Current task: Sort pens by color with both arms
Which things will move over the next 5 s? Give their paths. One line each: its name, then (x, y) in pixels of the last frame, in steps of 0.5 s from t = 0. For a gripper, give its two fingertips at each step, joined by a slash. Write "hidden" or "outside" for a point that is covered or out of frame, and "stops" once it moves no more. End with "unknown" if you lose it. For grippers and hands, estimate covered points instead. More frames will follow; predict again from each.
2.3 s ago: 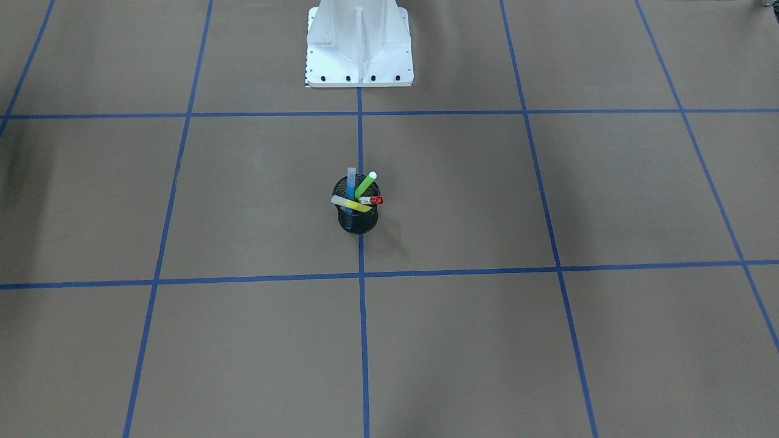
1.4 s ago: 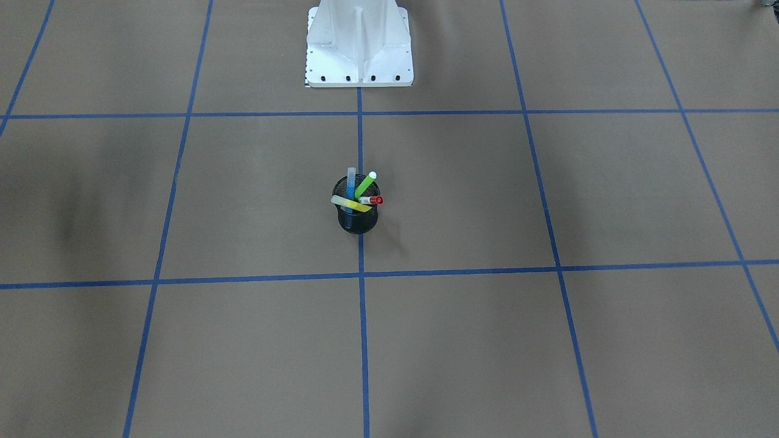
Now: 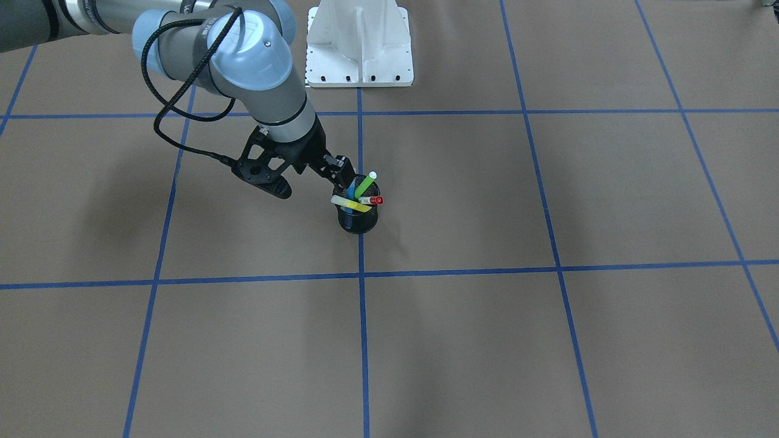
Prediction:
robot's left gripper: outside outside outside outside outside outside (756, 260)/(709, 262) (614, 226)/(570, 229) (527, 204)/(486, 206) (503, 198)/(461, 199) (474, 210)/(434, 211)
robot's right gripper: (340, 189)/(301, 172) (344, 172)/(313, 159) (353, 166)/(323, 155) (361, 169)/(331, 160) (362, 178)/(333, 170) (358, 183)/(330, 175) (361, 181)/(339, 175) (358, 179)/(342, 174) (357, 177)/(344, 173) (355, 175)/(348, 173) (348, 177)/(341, 175)

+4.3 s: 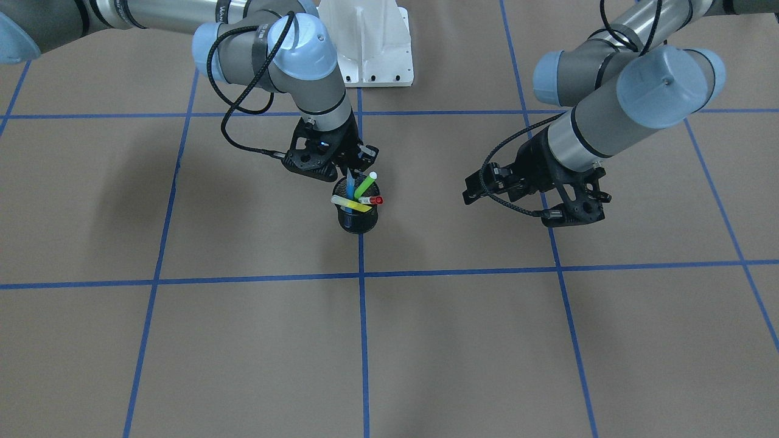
black mesh pen cup: (357, 204) (352, 210) (348, 215) stops
blue pen: (351, 195) (345, 195) (340, 196) (328, 197) (313, 199) (289, 229) (262, 290) (266, 305) (270, 320) stops
green pen: (359, 192) (354, 198) (350, 203) (348, 204) (348, 204) (348, 204) (347, 204) (344, 204) (341, 204) (335, 211) (331, 212)
yellow pen: (352, 204) (351, 212) (351, 220) (349, 222) (347, 221) stops
robot's left gripper: (509, 198)/(467, 200) (485, 203)/(444, 205) (456, 216)/(415, 216) (418, 212)/(378, 211) (403, 210)/(368, 209) (394, 211)/(360, 210) (382, 214)/(359, 213) (376, 213)/(357, 212) (373, 215)/(359, 215) (369, 215)/(360, 215) (367, 205)/(358, 204)
robot's right gripper: (355, 175)/(347, 173) (352, 176)/(345, 174) (343, 173)/(335, 171) (345, 157)/(337, 155) (331, 152)/(323, 150) (282, 186)/(273, 185) (265, 271)/(256, 272) (271, 289)/(262, 290) (268, 295)/(258, 296) (271, 297)/(232, 298) (238, 302)/(191, 302)

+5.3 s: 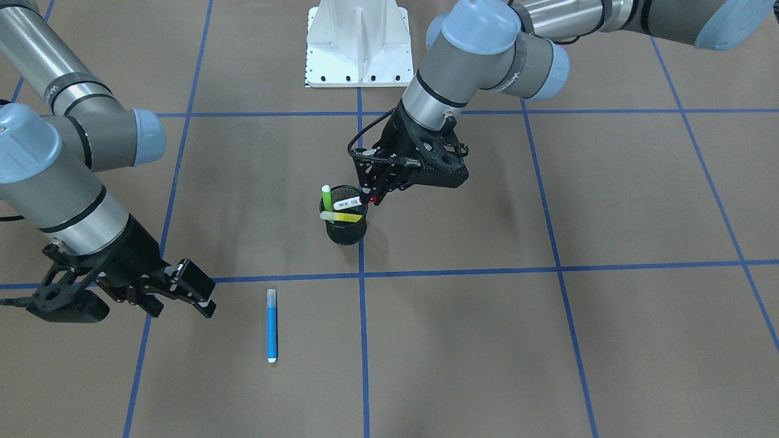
white marker with red cap: (352, 202) (335, 236) (319, 271) (314, 286) (313, 292) (311, 297) stops
green pen: (330, 207) (338, 208) (347, 209) stops
robot's left gripper: (372, 202)/(363, 201) (375, 229)/(365, 229) (345, 260)/(335, 260) (331, 257)/(321, 257) (328, 272)/(317, 273) (316, 280)/(304, 282) (318, 269)/(273, 272) (322, 241)/(257, 237) (430, 212)/(374, 213) (540, 202)/(489, 204) (648, 208)/(599, 207)
robot's right gripper: (212, 313)/(163, 313) (153, 328)/(101, 326) (113, 331)/(60, 320) (117, 329)/(63, 317) (122, 327)/(68, 316) (125, 326)/(71, 316) (127, 326)/(74, 315) (146, 322)/(94, 311) (264, 288)/(210, 285) (336, 224)/(287, 230) (347, 200)/(305, 192)

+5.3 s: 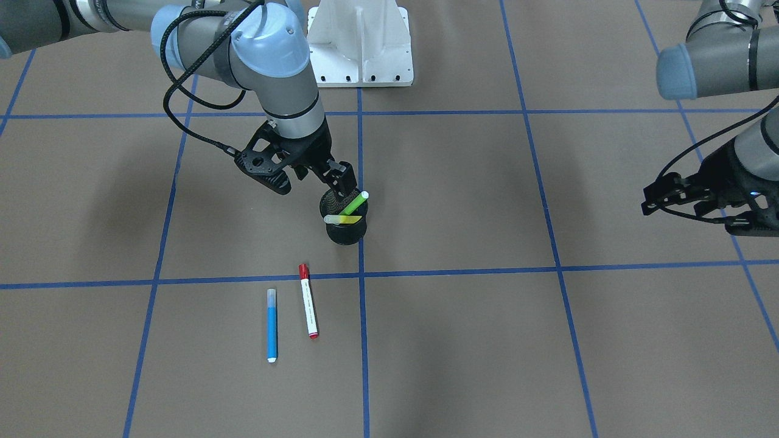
green pen: (349, 209) (349, 209) (349, 209) (349, 209) (348, 207) (347, 205) (347, 203) (348, 201) (342, 196) (339, 221) (336, 247)
robot's left gripper: (692, 213)/(643, 211) (731, 218)/(683, 216) (763, 224)/(714, 220) (769, 225)/(720, 220) (773, 223)/(724, 219) outside/(734, 223) outside/(739, 245) outside/(754, 254) outside/(756, 260) stops
robot's right gripper: (340, 198)/(305, 179) (352, 222)/(322, 196) (362, 216)/(334, 191) (367, 203)/(342, 181) (364, 196)/(347, 180) (363, 193)/(349, 182) (361, 189)/(355, 184) (363, 184)/(356, 179) (358, 176)/(352, 169) (356, 151)/(349, 145) (339, 192)/(328, 190)

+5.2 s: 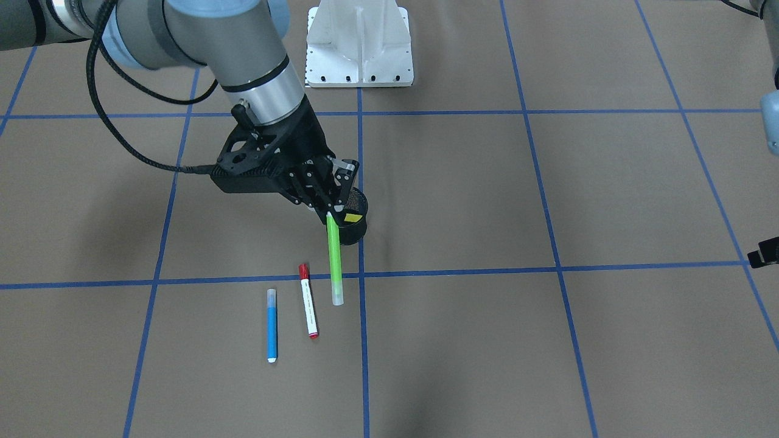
green pen: (335, 257) (336, 304) (336, 323) (335, 321) (337, 316) stops
robot's left gripper: outside/(754, 261) outside/(755, 261) (767, 254)/(716, 268) (653, 235)/(611, 260) (556, 213)/(524, 245) (481, 199)/(463, 235) (417, 201)/(406, 239) (360, 202)/(357, 239) (335, 197)/(333, 227) (325, 198)/(324, 222) (319, 204)/(318, 224)
robot's right gripper: (340, 219)/(330, 219) (343, 285)/(333, 286) (339, 292)/(330, 292) (337, 292)/(323, 292) (318, 300)/(273, 295) (237, 315)/(188, 311) (151, 289)/(90, 286) (94, 261)/(28, 266) (85, 255)/(19, 260) (78, 254)/(13, 260) (78, 255)/(12, 261)

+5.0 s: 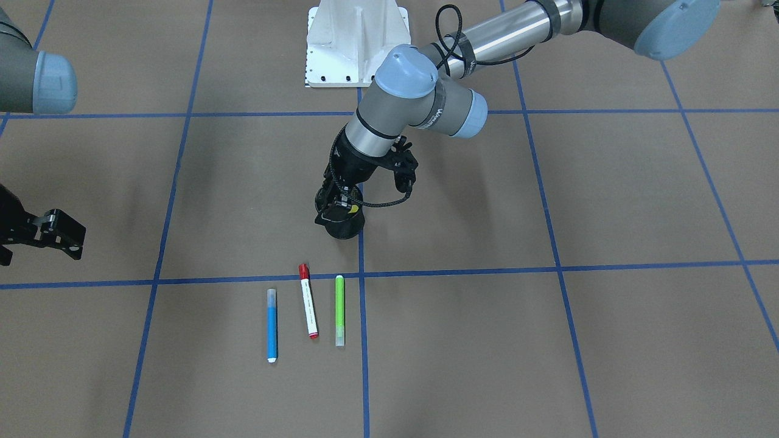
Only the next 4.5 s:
robot's left gripper: (319, 204)/(318, 224) (317, 211)/(317, 218) (317, 212)/(316, 216) (320, 199)/(318, 222) (332, 187)/(329, 213) (332, 167)/(313, 187) (330, 164)/(291, 178) (343, 191)/(303, 197) (353, 195)/(314, 198) (351, 196)/(319, 200)
robot's right gripper: (78, 255)/(13, 261) (79, 255)/(13, 261) (79, 256)/(14, 261) (79, 255)/(14, 260) (80, 253)/(15, 258) (81, 254)/(16, 257) (83, 253)/(17, 256) (88, 251)/(24, 253) stops

